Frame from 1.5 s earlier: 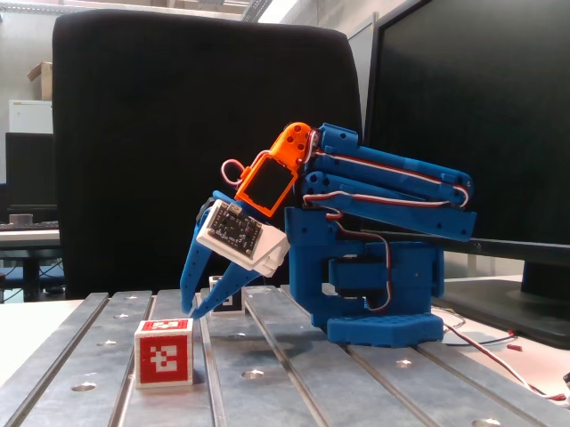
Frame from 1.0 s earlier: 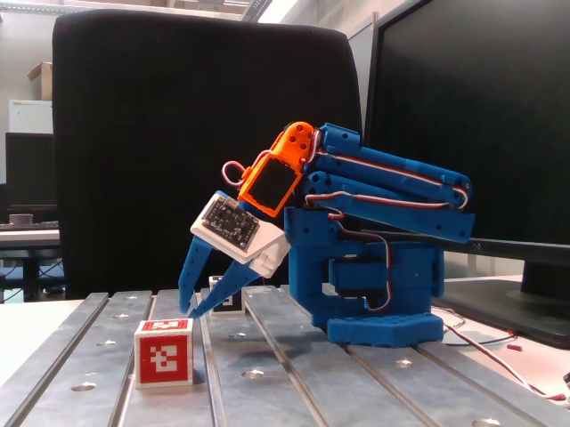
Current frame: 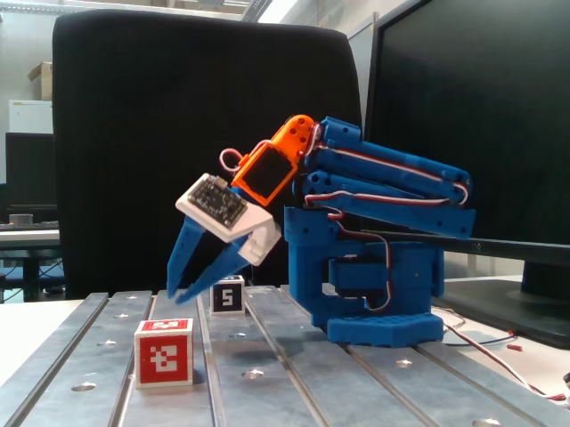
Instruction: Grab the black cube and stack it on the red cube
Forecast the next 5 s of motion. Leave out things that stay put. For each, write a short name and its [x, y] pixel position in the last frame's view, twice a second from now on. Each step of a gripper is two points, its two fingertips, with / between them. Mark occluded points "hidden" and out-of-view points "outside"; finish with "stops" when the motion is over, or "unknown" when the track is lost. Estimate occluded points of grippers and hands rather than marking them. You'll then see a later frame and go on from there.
gripper: [157, 291]/[157, 291] [152, 260]/[152, 260] [154, 248]/[154, 248] [178, 253]/[178, 253] [198, 260]/[198, 260] [220, 270]/[220, 270] [220, 272]/[218, 270] [221, 275]/[215, 268] [220, 275]/[213, 267] [222, 288]/[215, 279] [227, 304]/[219, 296]

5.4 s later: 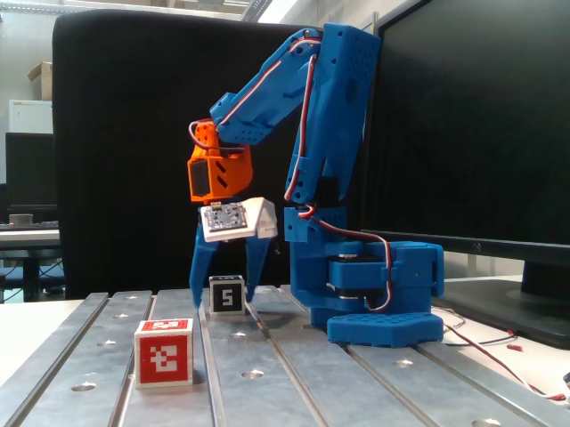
black cube with white marker: [227, 295] [227, 295] [227, 295] [227, 295] [228, 295] [230, 295] [219, 282] [182, 254] [171, 246] [159, 237] [180, 247]
gripper: [226, 309]/[218, 302] [220, 304]/[214, 296] [220, 304]/[214, 296] [222, 304]/[216, 296] [223, 305]/[217, 297] [222, 304]/[217, 298] [214, 295]/[209, 289] [187, 268]/[185, 263] [152, 247]/[156, 243] [161, 254]/[175, 249] [172, 261]/[189, 255]

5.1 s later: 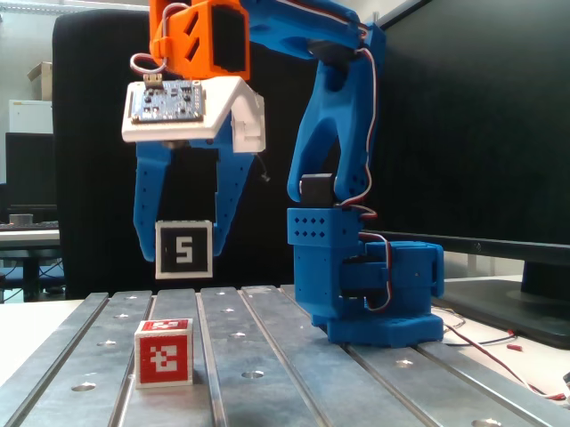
black cube with white marker: [183, 249] [162, 270] [167, 284] [163, 286] [164, 296] stops
gripper: [171, 267]/[188, 260] [146, 287]/[164, 279] [156, 302]/[174, 292] [152, 303]/[170, 293] [154, 313]/[172, 302] [154, 315]/[172, 304] [152, 320]/[170, 309] [153, 321]/[177, 306] [168, 304]/[194, 285] [165, 251]/[189, 241] [133, 234]/[142, 232]

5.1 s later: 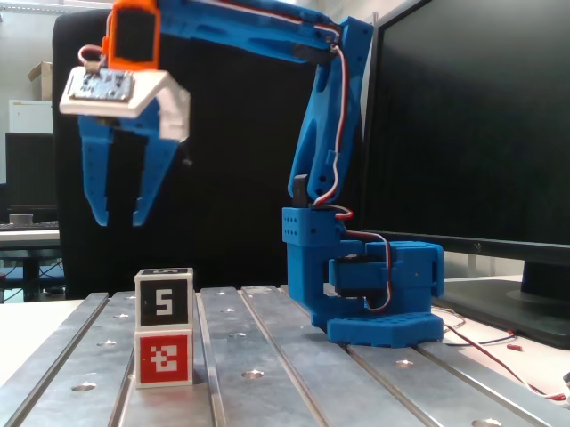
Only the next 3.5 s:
gripper: [122, 233]/[129, 232] [114, 265]/[116, 264] [146, 262]/[148, 261] [152, 262]/[154, 262] [155, 267]/[157, 266] [164, 289]/[165, 288] [172, 307]/[173, 306] [177, 311]/[179, 310]

